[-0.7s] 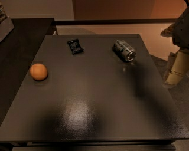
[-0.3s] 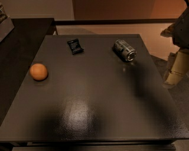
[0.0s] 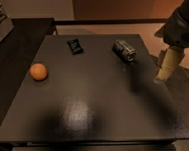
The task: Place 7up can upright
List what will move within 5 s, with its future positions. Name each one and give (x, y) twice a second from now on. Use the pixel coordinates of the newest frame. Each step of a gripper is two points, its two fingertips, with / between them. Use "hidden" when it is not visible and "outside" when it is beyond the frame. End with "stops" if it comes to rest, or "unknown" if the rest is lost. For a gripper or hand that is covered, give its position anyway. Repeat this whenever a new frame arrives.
silver 7up can: (125, 50) (125, 50) (125, 50) (125, 50) (125, 50) (125, 50) (125, 50) (124, 50) (123, 48) (121, 45) (119, 43)
robot gripper with tan fingers: (158, 82)/(155, 35) (141, 72)/(148, 34) (129, 62)/(145, 33) (119, 52)/(146, 31) (113, 49)/(144, 34) (109, 50)/(142, 39) (109, 54)/(136, 45) (114, 53)/(132, 46) (114, 50)/(128, 45) (113, 47)/(124, 42) (111, 45)/(117, 39)

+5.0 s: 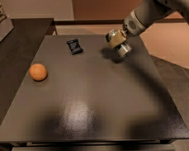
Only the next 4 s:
silver 7up can: (119, 43) (117, 45) (116, 46) (115, 48) (116, 50) (116, 52) (117, 54) (118, 56) (119, 57)
robot gripper with tan fingers: (111, 45)/(117, 39) (110, 47)/(116, 39) (110, 49)/(116, 39) (110, 52)/(115, 40) (111, 54)/(115, 43) (111, 56)/(116, 46) (113, 58)/(118, 48) (113, 61)/(118, 48) (112, 67)/(120, 44)

